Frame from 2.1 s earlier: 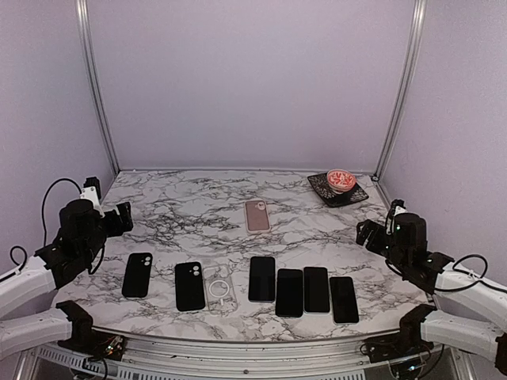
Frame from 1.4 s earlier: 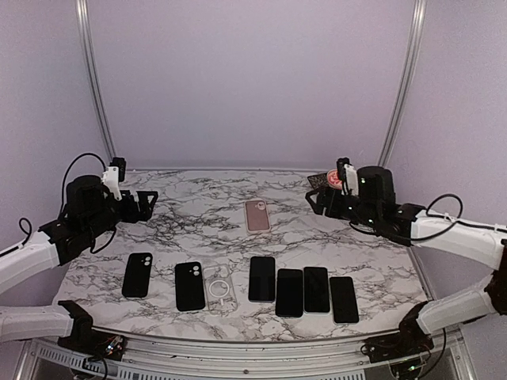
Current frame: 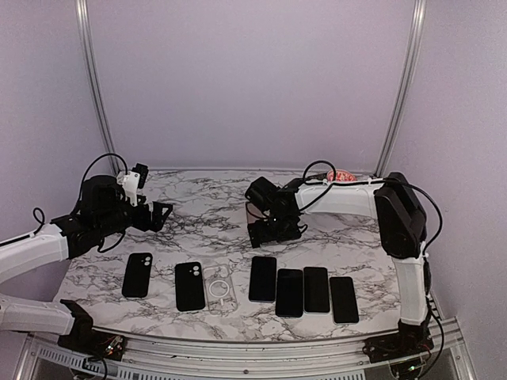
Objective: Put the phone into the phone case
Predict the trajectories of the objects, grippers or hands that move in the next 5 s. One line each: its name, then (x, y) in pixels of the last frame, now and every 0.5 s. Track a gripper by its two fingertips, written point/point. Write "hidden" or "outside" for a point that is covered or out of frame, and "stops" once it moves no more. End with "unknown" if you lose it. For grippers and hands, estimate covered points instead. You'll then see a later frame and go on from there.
pink phone case: (257, 216) (257, 216) (267, 227) (242, 221) (249, 214) (284, 231) hidden (287, 236) stops
black phone: (289, 293) (289, 293) (289, 293) (289, 293) (289, 293) (289, 293) (289, 293) (290, 293) (305, 290) (320, 288) (322, 287)
black phone: (316, 290) (316, 290) (316, 290) (316, 290) (316, 290) (316, 290) (316, 290) (317, 290) (331, 288) (344, 287) (346, 287)
black phone: (344, 300) (344, 300) (344, 300) (344, 300) (344, 300) (344, 300) (344, 300) (345, 300) (357, 298) (370, 297) (372, 297)
robot's right gripper: (256, 244)/(285, 238) (262, 218)/(275, 217) (278, 228)/(278, 228) (259, 212)/(259, 212) (261, 210)/(261, 210) (293, 230)/(302, 229) (247, 268)/(277, 259) (250, 292)/(279, 288) (244, 301)/(276, 298) (271, 286)/(304, 283) (234, 278)/(266, 268)

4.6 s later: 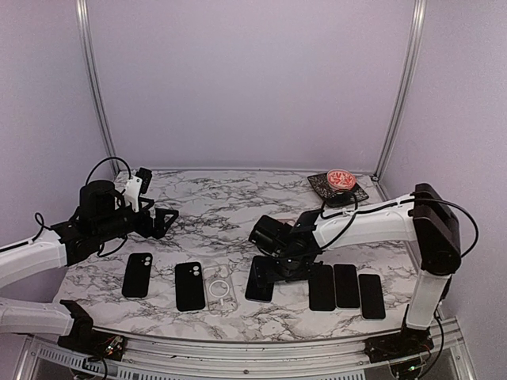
black phone: (261, 279) (267, 281) (272, 283) (272, 283) (273, 283) (268, 279) (270, 251) (285, 226) (286, 231) (287, 236) (287, 238)
robot's right gripper: (261, 282)/(294, 277) (240, 279)/(272, 269) (267, 290)/(298, 275) (258, 282)/(287, 269) (260, 291)/(285, 276) (261, 290)/(280, 277) (254, 242)/(276, 236) (275, 224)/(297, 222) (276, 231)/(297, 229) (276, 236)/(297, 234) (274, 240)/(299, 238)

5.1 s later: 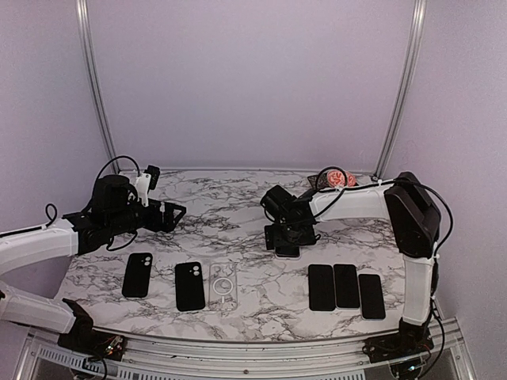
pink phone case: (287, 240) (286, 240) (285, 240) (275, 246) (253, 237) (235, 221) (230, 214) (230, 237) (243, 262) (260, 272) (258, 273)
black phone: (287, 239) (286, 239) (285, 240) (276, 245) (253, 236) (235, 221) (230, 214) (229, 237) (243, 263) (259, 274) (257, 275)
robot's left gripper: (160, 204)/(185, 210) (160, 204)/(185, 210) (160, 204)/(185, 210) (177, 211)/(201, 217) (209, 216)/(227, 211) (214, 207)/(226, 202) (224, 202)/(226, 201) (215, 216)/(218, 217) (249, 253)/(251, 257) (264, 264)/(265, 269) (261, 265)/(263, 270)
robot's right gripper: (273, 243)/(303, 241) (274, 247)/(302, 244) (275, 246)/(296, 243) (272, 259)/(292, 253) (245, 251)/(265, 241) (228, 236)/(249, 223) (222, 233)/(243, 218) (230, 234)/(255, 211) (270, 251)/(283, 227) (274, 263)/(283, 244) (269, 268)/(274, 256)

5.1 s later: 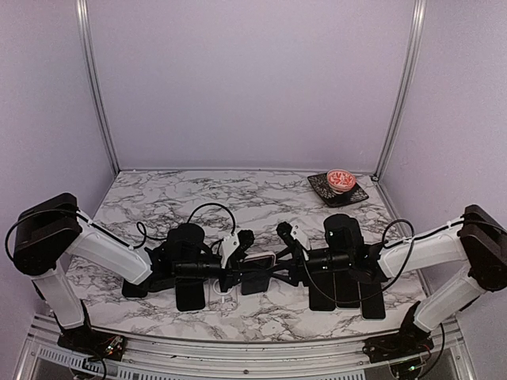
pink phone case: (257, 273) (253, 275) (253, 275) (252, 277) (253, 277) (255, 277) (257, 275) (259, 267) (259, 237) (261, 234) (259, 225)
black phone: (257, 275) (253, 277) (253, 277) (252, 278) (253, 278) (255, 278) (256, 277) (258, 268) (259, 239) (261, 235) (259, 226)
robot's left gripper: (260, 265)/(261, 270) (255, 266)/(258, 274) (256, 270)/(257, 274) (255, 272)/(257, 276) (246, 253)/(250, 274) (242, 272)/(243, 277) (247, 268)/(247, 273) (243, 250)/(248, 273) (243, 246)/(244, 248) (242, 232)/(245, 245) (248, 232)/(249, 235)
robot's right gripper: (267, 273)/(271, 261) (260, 275)/(263, 264) (260, 272)/(263, 258) (259, 267)/(259, 264) (261, 267)/(261, 264) (262, 268)/(262, 265) (262, 274)/(263, 259) (268, 261)/(268, 257) (274, 234)/(274, 230) (275, 229)/(275, 225) (274, 228)/(272, 207)

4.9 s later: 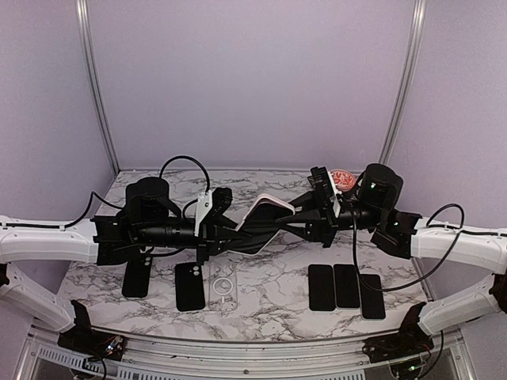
pink phone case: (261, 224) (249, 226) (249, 217) (249, 208) (249, 200) (256, 197) (276, 223) (277, 231) (278, 233) hidden (278, 234)
black phone: (261, 226) (249, 228) (249, 219) (249, 209) (249, 200) (256, 198) (276, 223) (277, 231) (278, 233) hidden (278, 234)
robot's left gripper: (250, 233)/(250, 235) (237, 235)/(238, 238) (235, 240)/(236, 243) (235, 228)/(236, 231) (242, 211)/(243, 213) (213, 183)/(233, 205) (182, 189)/(215, 200) (178, 191)/(211, 203) (169, 193)/(202, 204) (146, 194)/(179, 200) (148, 197)/(180, 203)
robot's right gripper: (275, 224)/(273, 214) (261, 231)/(261, 193) (253, 227)/(252, 224) (271, 221)/(279, 181) (255, 207)/(255, 203) (266, 190)/(266, 189) (281, 228)/(283, 228) (282, 232)/(289, 234) (276, 217)/(290, 215) (221, 267)/(243, 259) (238, 282)/(243, 281)

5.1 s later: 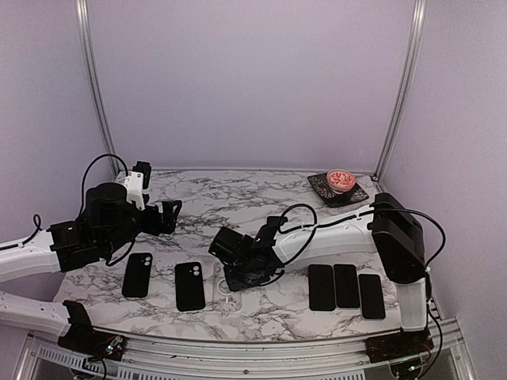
black phone: (322, 287) (322, 287) (322, 287) (313, 287) (305, 286) (303, 284) (302, 283) (302, 281) (284, 285) (265, 292) (272, 294)
clear phone case with white ring: (227, 287) (271, 290) (273, 293) (273, 293) (273, 293) (272, 293) (271, 294) (270, 294) (267, 294) (266, 294) (272, 295)
robot's right gripper: (239, 282)/(243, 281) (282, 283)/(282, 283) (290, 278)/(312, 276) (312, 281)/(338, 283) (298, 280)/(322, 280) (285, 286)/(312, 280) (283, 288)/(309, 283) (289, 285)/(311, 280) (254, 272)/(280, 267) (250, 286)/(276, 281) (257, 290)/(283, 285)

